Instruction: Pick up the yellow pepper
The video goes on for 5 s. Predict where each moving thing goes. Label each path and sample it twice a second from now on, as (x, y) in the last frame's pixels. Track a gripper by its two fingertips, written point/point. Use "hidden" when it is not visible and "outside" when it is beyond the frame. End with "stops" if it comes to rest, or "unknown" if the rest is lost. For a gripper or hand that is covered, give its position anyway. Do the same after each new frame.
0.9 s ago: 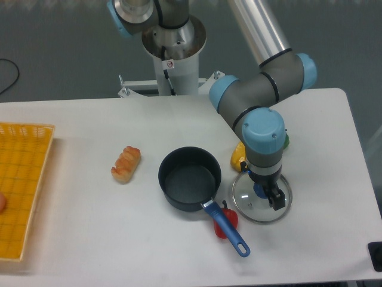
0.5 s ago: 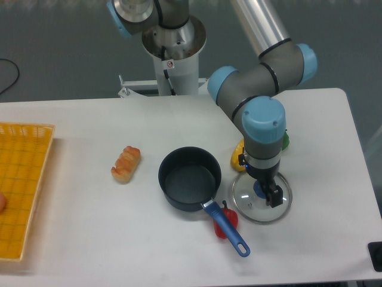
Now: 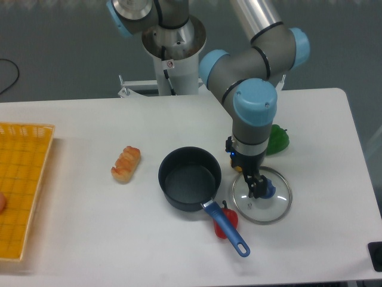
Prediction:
gripper: (251, 195)/(235, 167) (241, 183)/(223, 157) (247, 166)/(230, 142) (258, 158)/(239, 134) (258, 159)/(240, 136) (257, 162)/(239, 138) (255, 162)/(237, 138) (254, 161)/(237, 138) (252, 159)/(240, 142) (252, 159)/(241, 143) (247, 159)/(236, 142)

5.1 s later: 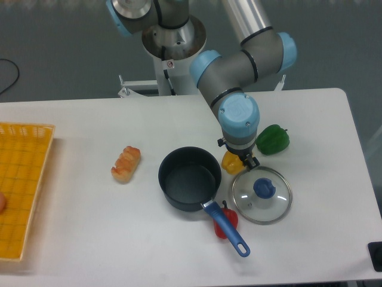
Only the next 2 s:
yellow pepper: (235, 160) (235, 165) (226, 163) (221, 161) (221, 160)
gripper: (245, 162)/(234, 146) (247, 167)/(236, 150) (238, 167)/(227, 149) (233, 165)/(222, 147) (233, 165)/(222, 147)

